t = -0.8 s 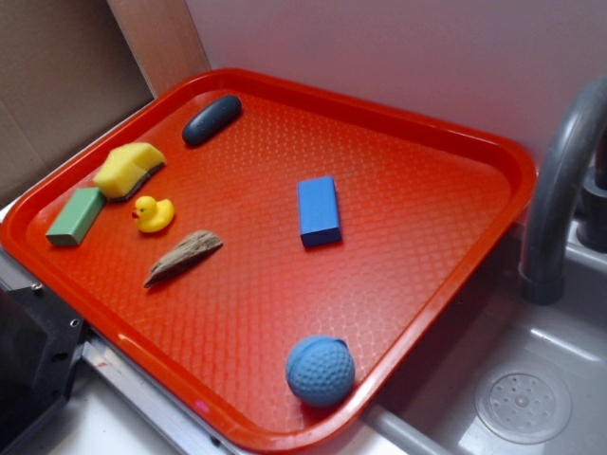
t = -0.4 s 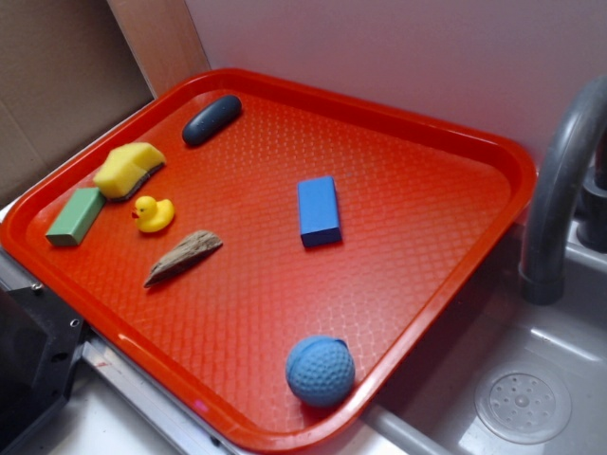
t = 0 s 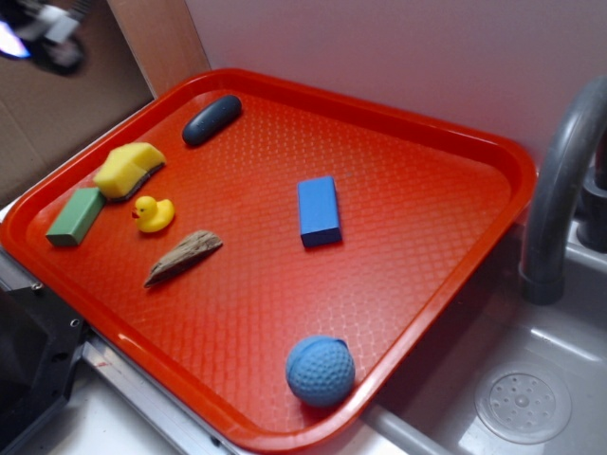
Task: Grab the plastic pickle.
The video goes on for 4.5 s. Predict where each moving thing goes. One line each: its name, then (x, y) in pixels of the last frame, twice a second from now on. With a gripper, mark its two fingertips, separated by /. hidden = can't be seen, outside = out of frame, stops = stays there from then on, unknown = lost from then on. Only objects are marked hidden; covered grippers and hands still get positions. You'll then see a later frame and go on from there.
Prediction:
dark green plastic pickle: (211, 120) (211, 120) (211, 120) (211, 120) (211, 120) (214, 120) (220, 119) (215, 129) (209, 139) (182, 114)
robot's right gripper: (27, 41)/(73, 51) (138, 89)/(182, 99) (159, 100)/(201, 113) (170, 119)/(219, 127) (170, 120)/(219, 127) (194, 111)/(239, 125) (214, 107)/(252, 120) (226, 111)/(254, 121) (226, 121)/(255, 129) (193, 110)/(225, 115)

